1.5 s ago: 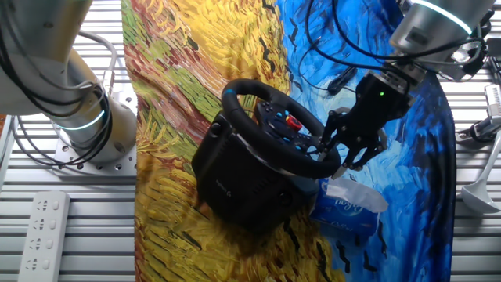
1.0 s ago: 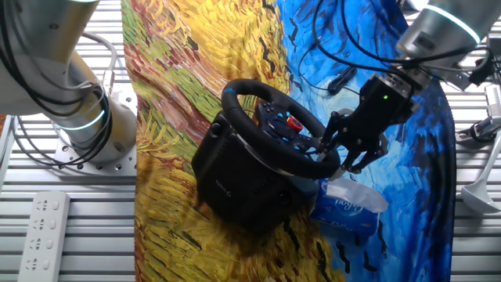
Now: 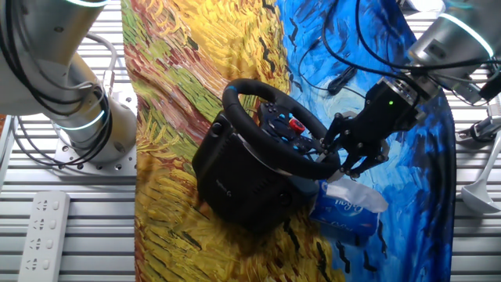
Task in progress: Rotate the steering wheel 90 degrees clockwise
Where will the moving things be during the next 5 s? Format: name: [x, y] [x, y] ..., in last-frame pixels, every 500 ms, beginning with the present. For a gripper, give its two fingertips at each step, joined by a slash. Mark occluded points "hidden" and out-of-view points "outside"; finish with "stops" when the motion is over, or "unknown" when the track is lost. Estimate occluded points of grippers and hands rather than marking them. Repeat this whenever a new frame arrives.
black steering wheel with base: [261, 155] [261, 155] [260, 155] [259, 155] [256, 155] [254, 155] [252, 155] [248, 157] stops
gripper: [318, 168]/[327, 178] [318, 168]/[326, 178] [313, 168]/[322, 178] [311, 167]/[319, 178] [306, 166]/[314, 176] [302, 166]/[309, 176] stops

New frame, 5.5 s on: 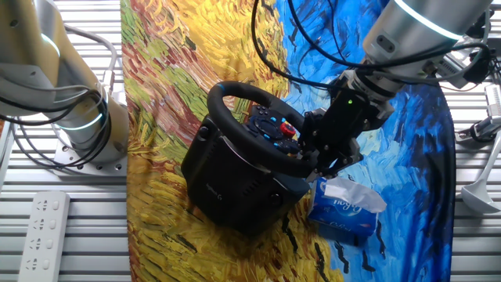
gripper: [300, 167]/[308, 177] [299, 168]/[307, 178] [297, 168]/[305, 179] [293, 170]/[301, 180] [291, 170]/[299, 180] [290, 170]/[297, 180] [289, 171]/[296, 181] [288, 170]/[295, 180] [287, 168]/[293, 178] [282, 168]/[287, 178] [281, 167]/[287, 176]

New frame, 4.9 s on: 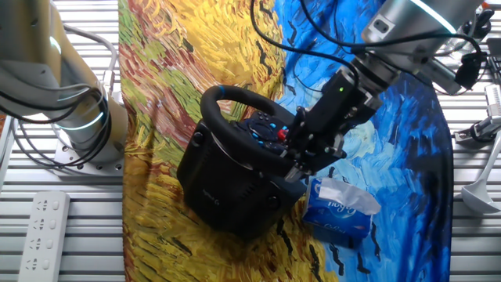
gripper: [282, 166]/[287, 176] [281, 165]/[286, 174] [280, 166]/[283, 174] [280, 169]/[282, 175] [276, 172]/[278, 179] [278, 169]/[279, 178] [278, 168]/[280, 177] [277, 168]/[280, 178] [281, 156]/[288, 173] [293, 125]/[305, 147] [301, 100]/[304, 104]

